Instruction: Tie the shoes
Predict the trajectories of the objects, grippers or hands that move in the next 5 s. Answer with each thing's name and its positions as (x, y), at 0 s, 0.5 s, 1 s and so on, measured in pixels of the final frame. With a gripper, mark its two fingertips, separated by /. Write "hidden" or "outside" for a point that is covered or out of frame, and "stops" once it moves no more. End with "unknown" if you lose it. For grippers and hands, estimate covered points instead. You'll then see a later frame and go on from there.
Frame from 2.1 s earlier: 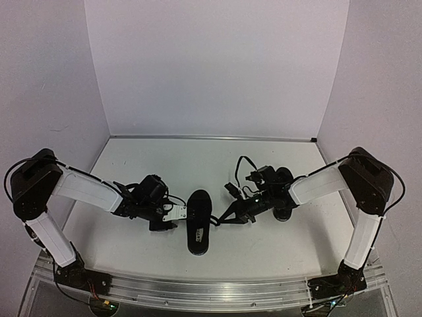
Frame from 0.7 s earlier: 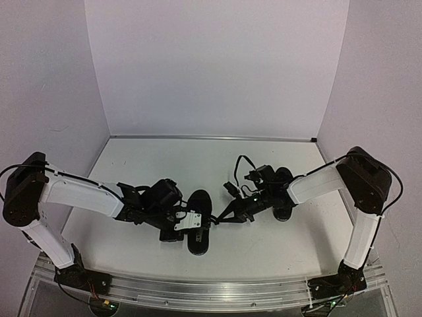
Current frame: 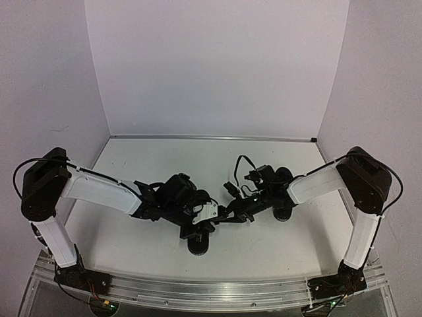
left gripper: (215, 230)/(213, 225) (210, 217)/(208, 214) (198, 211)/(197, 209) (184, 218)/(183, 214) (184, 223)/(181, 216) (187, 223)/(184, 216) (187, 219)/(185, 216) (184, 211)/(184, 209) (184, 214)/(182, 211) (184, 221)/(182, 215) (185, 219)/(183, 213)

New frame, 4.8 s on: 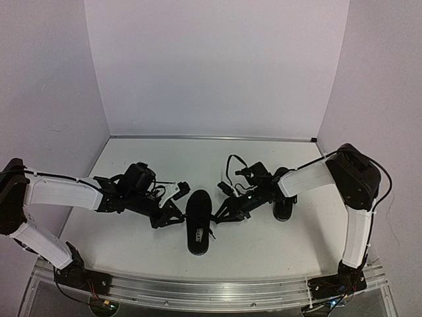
left gripper: (185, 221)/(183, 215) (186, 217)/(183, 211) (186, 216)/(186, 214) (183, 209)/(182, 207) (181, 206)/(181, 204) (179, 205)/(179, 203) (178, 207)/(178, 205) (176, 217)/(176, 215) (176, 230)/(173, 216) (179, 221)/(176, 208) (185, 221)/(181, 207)

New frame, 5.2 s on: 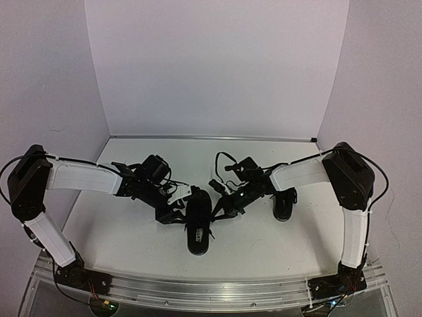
left gripper: (187, 222)/(184, 207) (188, 214)/(187, 209) (185, 212)/(184, 210) (181, 212)/(181, 210) (180, 212)/(179, 210) (179, 212)/(179, 210) (180, 211)/(179, 209) (183, 210)/(182, 206) (176, 187)/(173, 183) (168, 183)/(164, 175) (166, 190)/(161, 178)
right gripper: (212, 221)/(210, 218) (212, 221)/(210, 218) (215, 221)/(214, 219) (219, 221)/(218, 219) (222, 221)/(220, 219) (223, 221)/(221, 219) (221, 219)/(220, 217) (216, 212)/(214, 209) (220, 191)/(218, 188) (231, 196)/(230, 193) (239, 209)/(238, 206)

